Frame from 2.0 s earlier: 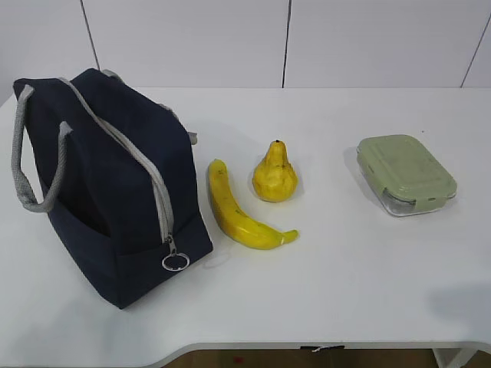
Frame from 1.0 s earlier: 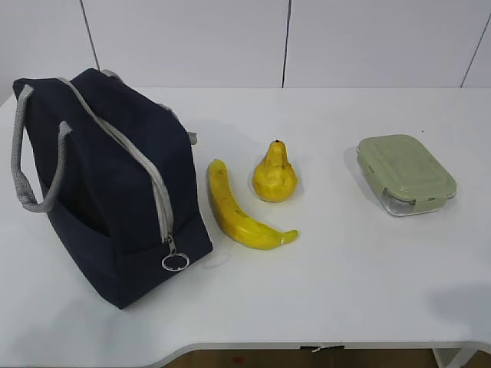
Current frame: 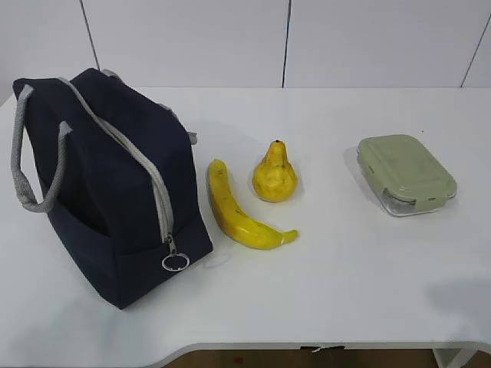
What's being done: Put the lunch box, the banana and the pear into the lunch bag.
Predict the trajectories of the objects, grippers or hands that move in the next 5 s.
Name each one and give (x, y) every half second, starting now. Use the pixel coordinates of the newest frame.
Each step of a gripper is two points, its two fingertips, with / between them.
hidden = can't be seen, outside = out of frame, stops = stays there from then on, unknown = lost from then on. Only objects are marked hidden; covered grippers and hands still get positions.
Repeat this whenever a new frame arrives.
robot's right gripper: outside outside outside outside outside (476, 98)/outside (457, 115)/(475, 132) (452, 106)/(469, 123) (454, 108)/(470, 123) (443, 132)/(460, 148) (434, 133)/(449, 152)

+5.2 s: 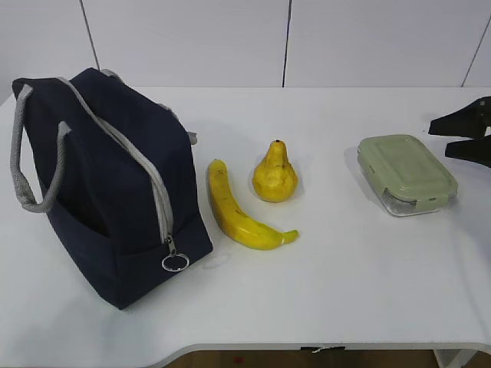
green-lidded lunch box: (407, 175) (407, 175) (407, 175) (407, 175) (407, 175) (405, 175) (403, 175) (400, 175) (400, 174) (400, 173) (399, 160)
robot's right gripper: (434, 130)/(449, 149) (433, 130)/(448, 150) (425, 141)/(437, 162) (425, 142)/(437, 163) (424, 145)/(436, 165) (413, 156)/(426, 175) (414, 160)/(424, 176) (415, 160)/(423, 174) (415, 161)/(423, 173) (415, 158)/(422, 170) (416, 145)/(422, 160)

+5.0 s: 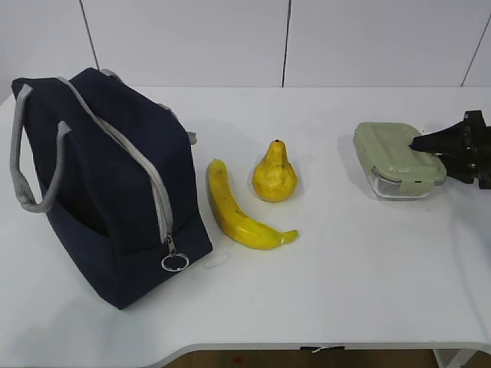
green-lidded lunch box: (399, 160) (402, 151) (406, 134) (399, 115) (391, 98) (366, 71) (304, 43) (240, 20) (180, 34) (145, 46) (129, 59)
navy lunch bag with grey zipper: (115, 186) (115, 186) (115, 186) (115, 186) (115, 186) (115, 186) (115, 186) (116, 186) (119, 183) (121, 182) (125, 182)
robot's left gripper: outside outside outside outside outside/(26, 91) (43, 135)/(71, 101) (49, 137)/(75, 107) (56, 126)/(72, 107) (62, 119)/(66, 115) (68, 115)/(68, 114) (69, 113)/(69, 112)
robot's right gripper: (416, 145)/(422, 160) (419, 137)/(425, 153) (426, 119)/(432, 135) (407, 105)/(414, 122) (403, 92)/(410, 108) (384, 55)/(391, 72) (335, 16)/(343, 35) outside/(272, 5) outside/(222, 13) outside/(173, 15) (150, 17)/(175, 32)

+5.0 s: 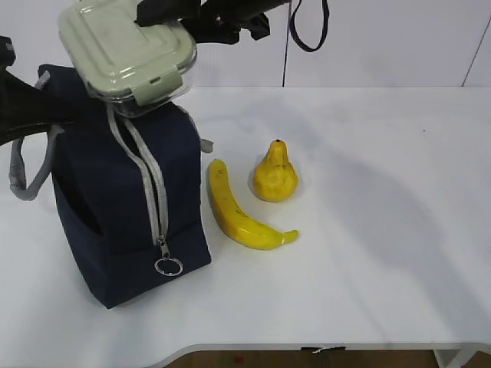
green-lidded lunch box: (128, 55) (136, 108) (132, 149) (134, 162) (136, 175) (139, 186) (140, 191) stops
navy lunch bag with grey zipper: (124, 182) (127, 185) (124, 189) (125, 188) (127, 187) (130, 184) (137, 177) stops
robot's left gripper: (69, 113)/(69, 112) (69, 114)/(69, 113) (74, 121)/(74, 120) (74, 120)/(75, 119) (75, 121)/(75, 121) (77, 113)/(77, 113) (85, 106)/(85, 106) (82, 109)/(82, 109) stops
robot's right gripper: (150, 14)/(174, 30) (144, 74)/(169, 72) (118, 134)/(139, 119) (120, 174)/(140, 159) (110, 184)/(134, 168) (124, 178)/(147, 158) (136, 176)/(160, 150) (149, 131)/(174, 104) (186, 66)/(213, 36) (255, 79)/(284, 59) (260, 144)/(287, 126)

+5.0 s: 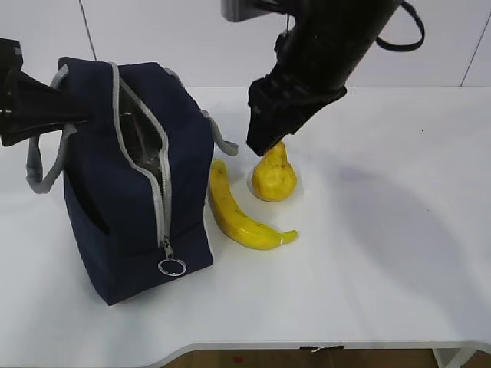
yellow banana: (239, 216) (239, 216) (239, 216) (239, 216) (239, 216) (239, 217) (238, 219) (237, 222) (244, 213) (262, 184) (256, 142)
robot's right gripper: (260, 140)/(288, 122) (235, 187)/(260, 169) (230, 197)/(255, 179) (229, 220)/(253, 203) (227, 221)/(251, 204) (229, 234)/(251, 216) (229, 233)/(247, 219) (231, 230)/(245, 220) (235, 244)/(248, 232) (268, 225)/(281, 213) (266, 154)/(280, 142)

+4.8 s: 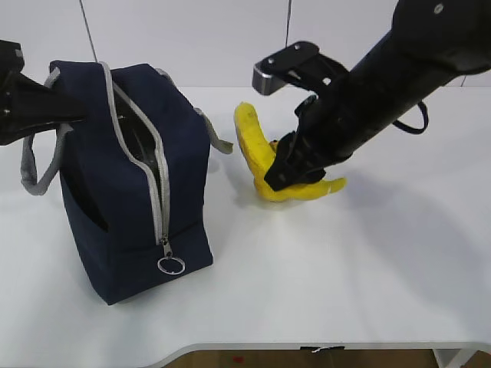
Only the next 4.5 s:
yellow banana: (275, 163) (218, 96) (159, 69) (129, 82) (138, 112) (131, 152) (137, 173) hidden hidden hidden
robot's right gripper: (273, 184)/(286, 171) (218, 104)/(235, 100) (159, 38)/(179, 44) (113, 89)/(136, 85) (128, 113)/(150, 107) (110, 154)/(132, 146) (114, 181)/(136, 172) (100, 161)/(130, 149) (134, 134)/(162, 119) (185, 82)/(213, 74)

